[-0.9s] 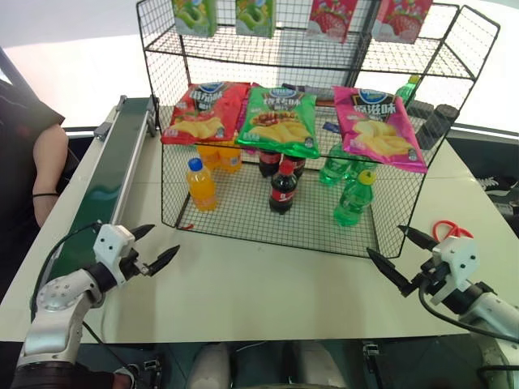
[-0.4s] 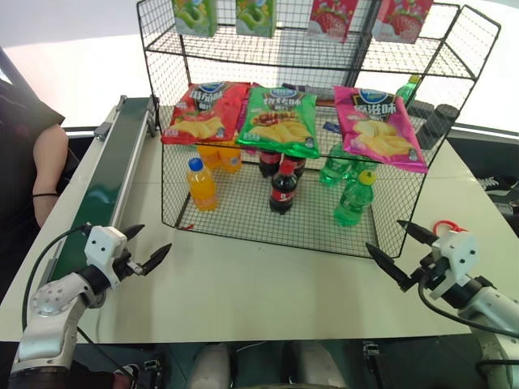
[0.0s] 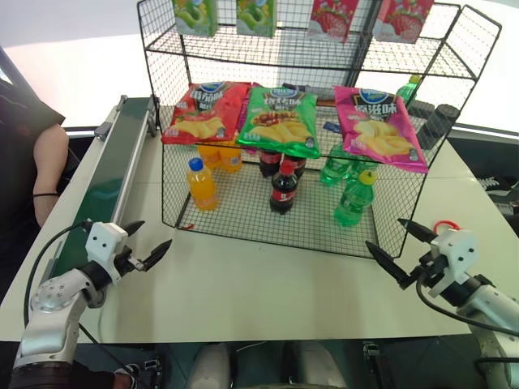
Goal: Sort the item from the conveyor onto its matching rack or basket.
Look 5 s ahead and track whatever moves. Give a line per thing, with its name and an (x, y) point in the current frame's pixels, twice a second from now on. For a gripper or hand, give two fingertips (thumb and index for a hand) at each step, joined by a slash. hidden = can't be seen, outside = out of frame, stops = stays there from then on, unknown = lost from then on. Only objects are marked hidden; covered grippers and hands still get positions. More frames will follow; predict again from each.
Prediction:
green soda bottle with yellow cap: (354, 199) (354, 199) (354, 199) (325, 209) (295, 219) (237, 216) (49, 66) (111, 70) (120, 89) (109, 110) (99, 131)
left gripper: (145, 221)/(172, 239) (146, 227)/(174, 246) (147, 225)/(174, 244) (151, 224)/(178, 242) (155, 222)/(182, 240) (158, 220)/(185, 239) (148, 221)/(176, 236) (103, 210)/(138, 214) (59, 214)/(99, 209) (61, 213)/(101, 206) (64, 211)/(103, 202)
right gripper: (365, 241)/(397, 219) (360, 244)/(391, 221) (358, 241)/(388, 220) (355, 238)/(385, 217) (352, 236)/(382, 214) (348, 233)/(379, 211) (343, 231)/(372, 208) (323, 232)/(350, 208) (276, 248)/(297, 217) (268, 255)/(288, 222) (259, 262)/(278, 228)
human hand: (50, 232)/(44, 243) (23, 203)/(10, 209) (135, 217)/(166, 222) (176, 216)/(203, 216) (217, 215)/(239, 209) (208, 200)/(223, 183) (23, 18)/(44, 20) (92, 49)/(106, 44) (97, 75)/(111, 73) (80, 137)/(85, 140) (62, 198)/(59, 207)

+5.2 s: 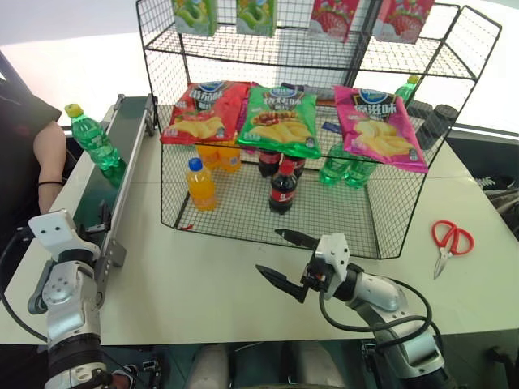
green soda bottle with yellow cap: (95, 139) (81, 168) (68, 194) (78, 194) (145, 174) (233, 204) (283, 217) (308, 209) (337, 203) (348, 199) (351, 199)
left gripper: (65, 210)/(104, 201) (64, 209)/(102, 202) (65, 208)/(99, 202) (78, 201)/(107, 195) (137, 183)/(172, 188) (229, 204)/(249, 229) (267, 217)/(281, 247) (258, 217)/(273, 248) (252, 211)/(269, 244) (260, 208)/(277, 243) (264, 210)/(281, 246)
right gripper: (255, 265)/(274, 230) (254, 263)/(273, 228) (253, 260)/(271, 225) (253, 256)/(272, 221) (259, 247)/(277, 212) (255, 241)/(274, 205) (262, 232)/(285, 201) (288, 216)/(315, 195) (318, 203)/(347, 193) (332, 193)/(363, 192) (333, 189)/(372, 190)
human hand: (55, 222)/(49, 233) outside outside outside (49, 229)/(42, 240) stops

